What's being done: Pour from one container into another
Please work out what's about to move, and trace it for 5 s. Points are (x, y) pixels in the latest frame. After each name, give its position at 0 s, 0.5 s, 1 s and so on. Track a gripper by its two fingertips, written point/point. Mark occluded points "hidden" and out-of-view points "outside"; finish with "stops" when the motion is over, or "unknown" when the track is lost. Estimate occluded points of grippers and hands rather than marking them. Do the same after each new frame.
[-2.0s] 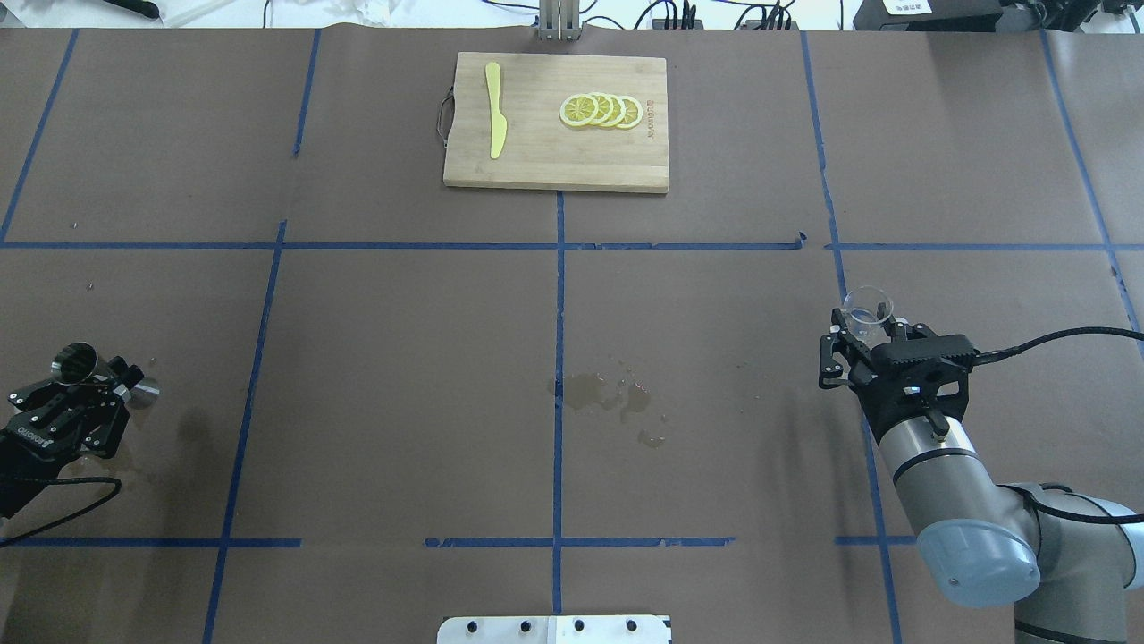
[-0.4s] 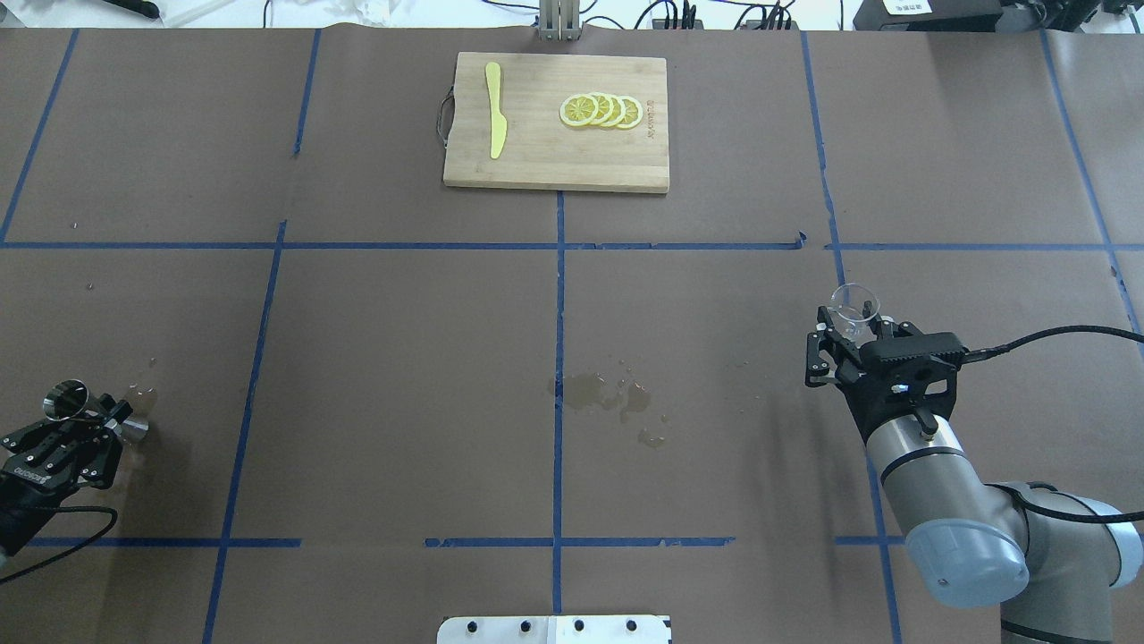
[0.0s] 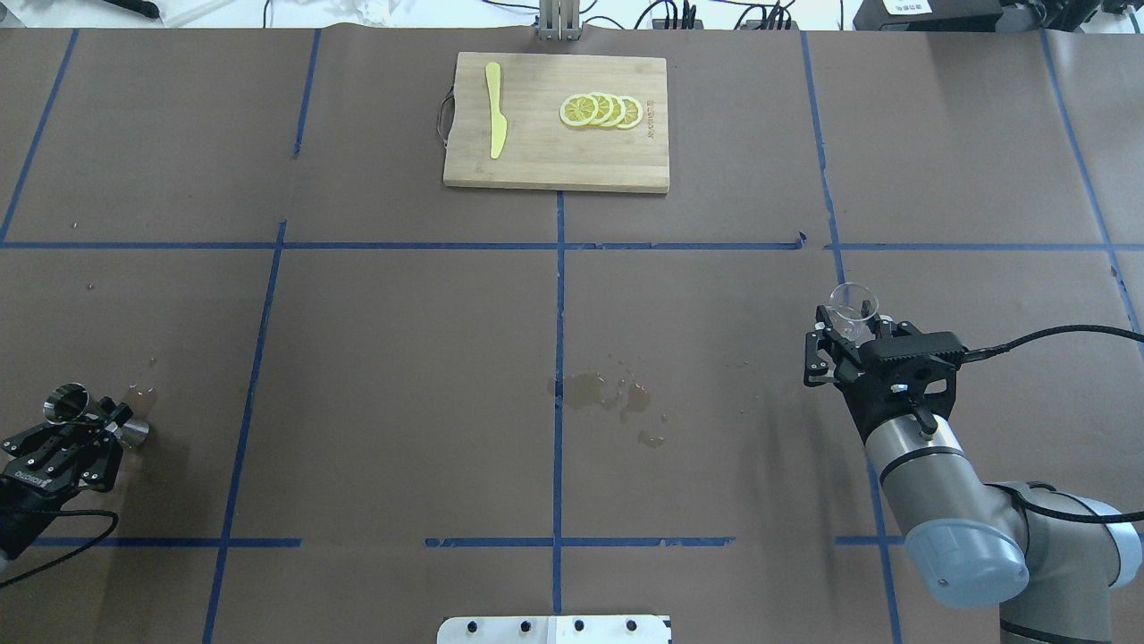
small clear glass cup: (851, 310) (850, 309) (850, 308) (849, 308) (847, 308) (846, 308) (846, 308) (847, 308) (846, 314) (842, 330) (836, 348)
robot's left gripper: (100, 404)/(114, 409) (102, 407)/(116, 412) (92, 408)/(123, 419) (69, 410)/(130, 432) (71, 422)/(132, 446) (59, 446)/(119, 472) outside/(54, 469) outside outside outside/(0, 307) outside
robot's right gripper: (820, 305)/(861, 300) (819, 304)/(859, 300) (819, 303)/(859, 299) (819, 303)/(859, 299) (818, 303)/(859, 299) (815, 302)/(856, 298) (815, 302)/(856, 298) (817, 303)/(857, 299) (817, 307)/(857, 304) (812, 322)/(852, 320) (806, 340)/(844, 338)

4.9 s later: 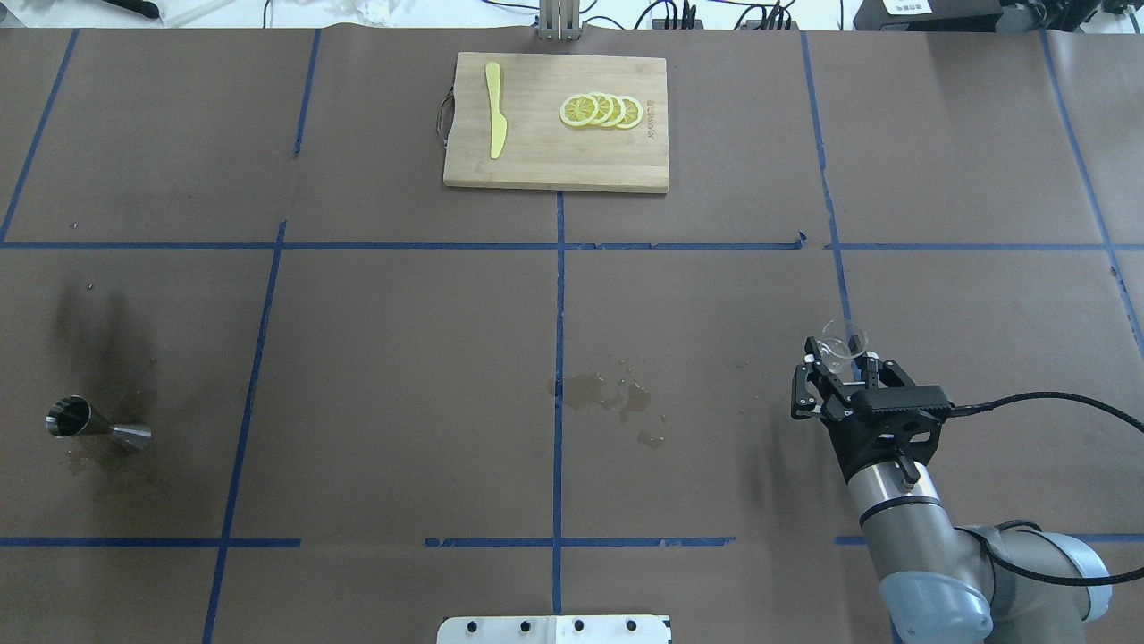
small clear glass cup: (838, 345) (828, 361) (831, 367) (837, 372) (846, 376) stops
robot's right gripper: (808, 336)/(847, 335) (797, 348)/(834, 347) (802, 353)/(839, 352) (812, 358)/(848, 357) (813, 358)/(848, 358) (798, 364)/(863, 363) (796, 366)/(860, 366) (803, 373)/(867, 373) (832, 369)/(897, 369) (877, 357)/(946, 354) (920, 287)/(993, 281)

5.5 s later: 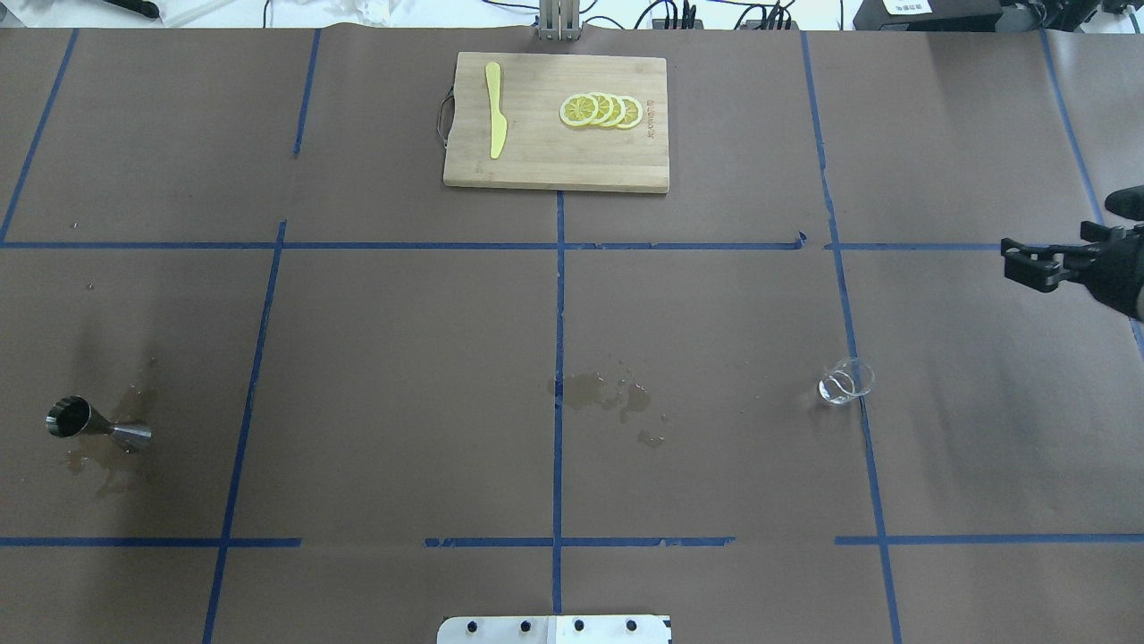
robot's right gripper: (1001, 241)/(1076, 226) (1103, 233)/outside outside outside outside outside outside outside outside outside outside

